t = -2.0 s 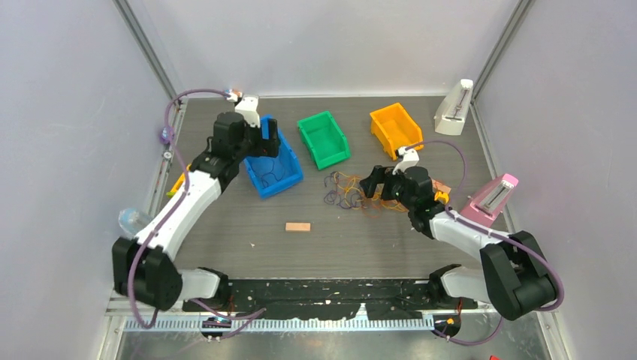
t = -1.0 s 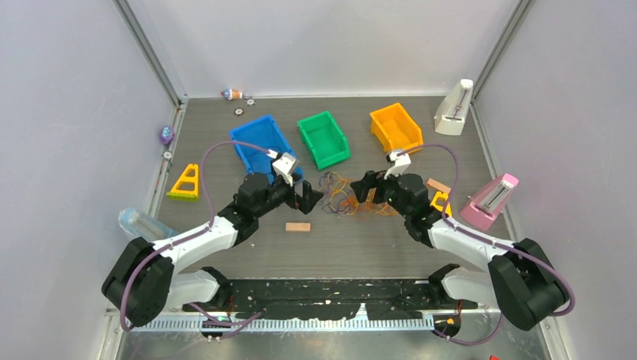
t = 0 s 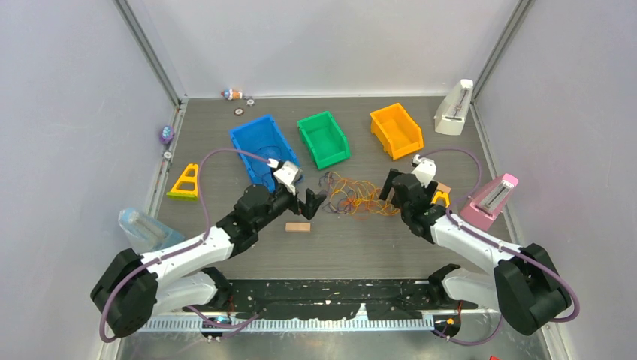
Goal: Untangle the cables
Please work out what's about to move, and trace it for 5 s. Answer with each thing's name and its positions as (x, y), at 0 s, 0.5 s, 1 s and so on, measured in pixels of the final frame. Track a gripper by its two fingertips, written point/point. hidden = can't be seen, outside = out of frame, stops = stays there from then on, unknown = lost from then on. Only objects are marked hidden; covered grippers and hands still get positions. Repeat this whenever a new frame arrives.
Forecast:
red-orange cable: (360, 200) (360, 200) (359, 189) (351, 201) (345, 211) (344, 215) (345, 217) stops
yellow cable: (362, 196) (359, 196) (350, 196) (340, 207) (335, 213) (337, 216) (341, 218) (342, 219) (342, 219) (343, 219) (346, 223)
purple cable: (335, 195) (334, 195) (329, 191) (324, 191) (320, 195) (320, 196) stops
robot's left gripper: (302, 177)/(325, 195) (305, 183)/(327, 202) (313, 187)/(332, 208) (318, 187)/(336, 210) (322, 180)/(331, 191) (335, 190)/(335, 190) (332, 193)/(332, 193) (333, 204)/(334, 205) (335, 205)/(335, 206) (332, 192)/(332, 193) (334, 168)/(345, 178)
robot's right gripper: (388, 187)/(415, 196) (387, 200)/(404, 206) (373, 189)/(374, 189) (347, 199)/(348, 199) (337, 212)/(338, 211) (336, 213)/(342, 207) (352, 222)/(373, 211) (361, 221)/(384, 216) (355, 223)/(376, 216) (353, 215)/(374, 206) (352, 209)/(375, 201)

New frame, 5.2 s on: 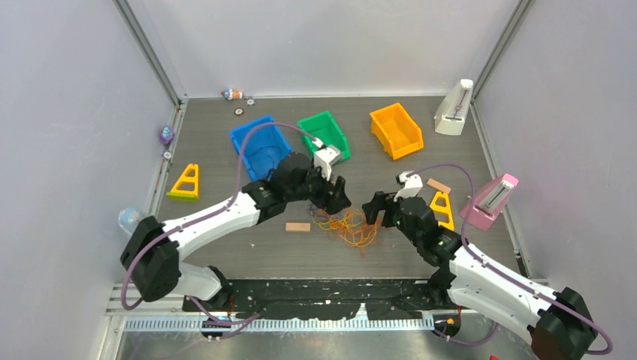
red-orange cable: (348, 221) (350, 223) (353, 221) (354, 217) (347, 207) (341, 211) stops
yellow cable: (348, 226) (352, 227) (355, 224) (355, 221) (343, 215) (337, 217) stops
robot's left gripper: (336, 189)/(351, 202) (334, 203)/(349, 217) (329, 201)/(345, 216) (326, 205)/(344, 223) (321, 184)/(341, 195) (324, 167)/(344, 180) (331, 179)/(344, 186) (315, 179)/(333, 184) (313, 196)/(328, 183) (321, 193)/(331, 175) (330, 187)/(336, 177)
robot's right gripper: (364, 206)/(388, 203) (378, 219)/(395, 221) (371, 208)/(390, 209) (377, 197)/(378, 197) (350, 184)/(351, 183) (340, 194)/(340, 193) stops

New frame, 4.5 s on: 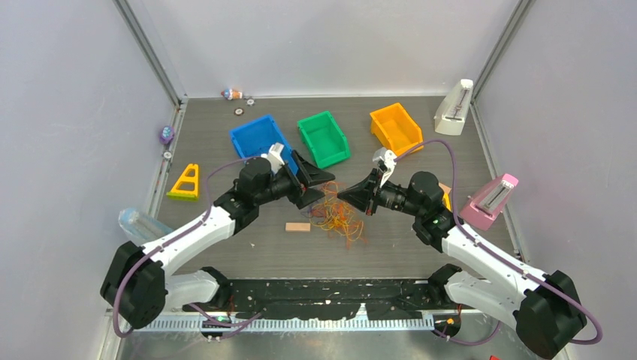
red-orange cable: (339, 211) (337, 209) (338, 194) (330, 177) (303, 149) (286, 146) (279, 134) (265, 113) (249, 105) (227, 116) (219, 106)
yellow cable: (337, 216) (337, 216) (332, 208) (331, 207) (347, 203) (348, 201) (352, 205) (355, 205) (368, 204) (378, 206) (380, 206)
purple cable: (317, 199) (317, 199) (315, 198) (315, 199) (319, 196) (320, 198) (320, 197) (325, 195) (339, 193) (345, 193) (346, 193)
robot's left gripper: (323, 193)/(333, 175) (335, 181)/(337, 178) (344, 161)/(345, 160) (322, 120)/(323, 120) (247, 93)/(248, 92) (242, 91)/(243, 91) (236, 66)/(237, 66) (218, 39)/(219, 39) (222, 28)/(223, 28) (192, 41)/(193, 41) (223, 45)/(224, 45)
robot's right gripper: (338, 194)/(339, 193) (336, 195)/(336, 194) (328, 209)/(338, 191) (334, 211)/(336, 210) (373, 207)/(378, 208) (370, 195)/(393, 198) (329, 182)/(349, 175) (330, 195)/(349, 192) (377, 194)/(382, 195) (417, 202)/(418, 203) (405, 197)/(409, 200)

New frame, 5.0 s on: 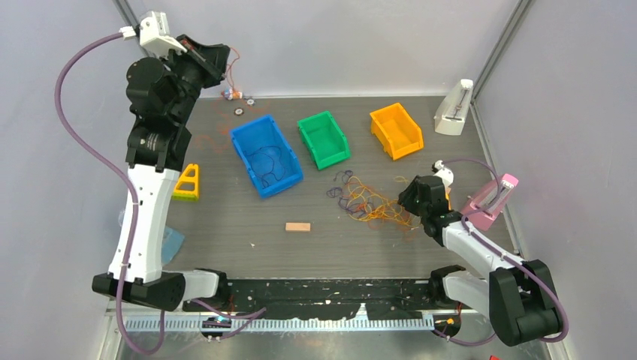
red-orange cable: (223, 107) (267, 91) (298, 76) (304, 78) (314, 90) (326, 92) (320, 122) (321, 137) stops
robot's left gripper: (225, 45)/(226, 45) outside outside (309, 35)/(309, 35) (311, 9)/(311, 9) (323, 38)/(323, 38) (314, 69)/(314, 69) (326, 111)/(326, 111) (335, 104)/(335, 104) stops
robot's right gripper: (401, 195)/(410, 200) (384, 187)/(406, 196) (381, 186)/(404, 193) (381, 184)/(403, 191) (380, 184)/(403, 190) (380, 184)/(402, 190) (379, 185)/(400, 191) stops

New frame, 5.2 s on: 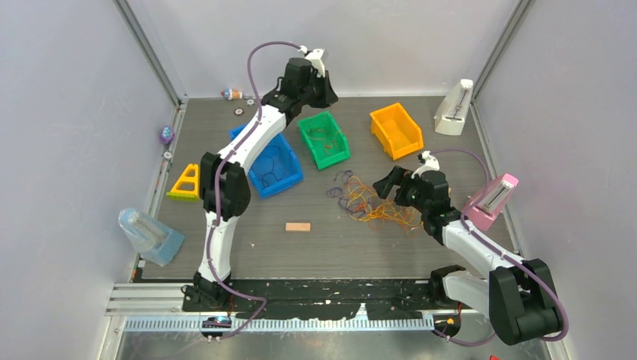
red-orange cable: (322, 138) (327, 139) (327, 144) (327, 146) (327, 148) (328, 150) (328, 151) (328, 150) stops
robot's left gripper: (338, 98)/(338, 98) (337, 112)/(337, 112) (319, 132)/(332, 131) (306, 123)/(331, 124) (316, 169)/(339, 177) (320, 177)/(341, 185) (302, 181)/(319, 183) (290, 174)/(309, 176) (288, 177)/(306, 178) stops
robot's right gripper: (375, 184)/(397, 190) (375, 184)/(397, 190) (375, 187)/(397, 192) (378, 185)/(402, 191) (405, 200)/(426, 208) (398, 184)/(420, 195) (336, 166)/(350, 164) (327, 166)/(339, 163) (331, 160)/(332, 160) (326, 131)/(327, 131) (327, 144)/(328, 144)

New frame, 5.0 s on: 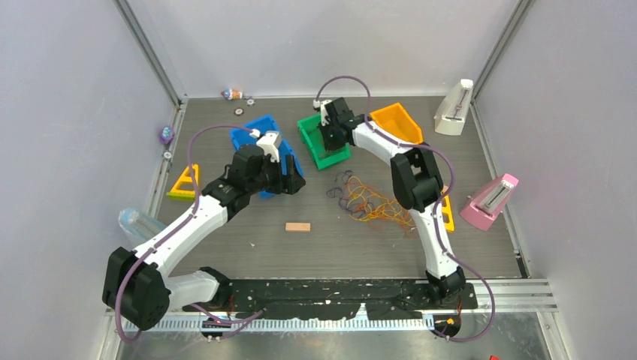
robot's left gripper: (285, 179)/(304, 181) (285, 179)/(304, 181) (285, 179)/(304, 181) (285, 179)/(305, 181) (286, 180)/(305, 182) (286, 179)/(306, 182) (287, 179)/(306, 181) (287, 179)/(306, 181) (284, 156)/(307, 153) (247, 157)/(271, 152) (237, 161)/(263, 157)
robot's right gripper: (326, 149)/(327, 149) (321, 169)/(331, 165) (322, 148)/(339, 144) (337, 133)/(356, 134) (339, 131)/(346, 135) (344, 137)/(350, 141) (345, 142)/(349, 144) (344, 147)/(345, 147) (345, 134)/(346, 134) (323, 143)/(324, 142) (315, 149)/(329, 147)

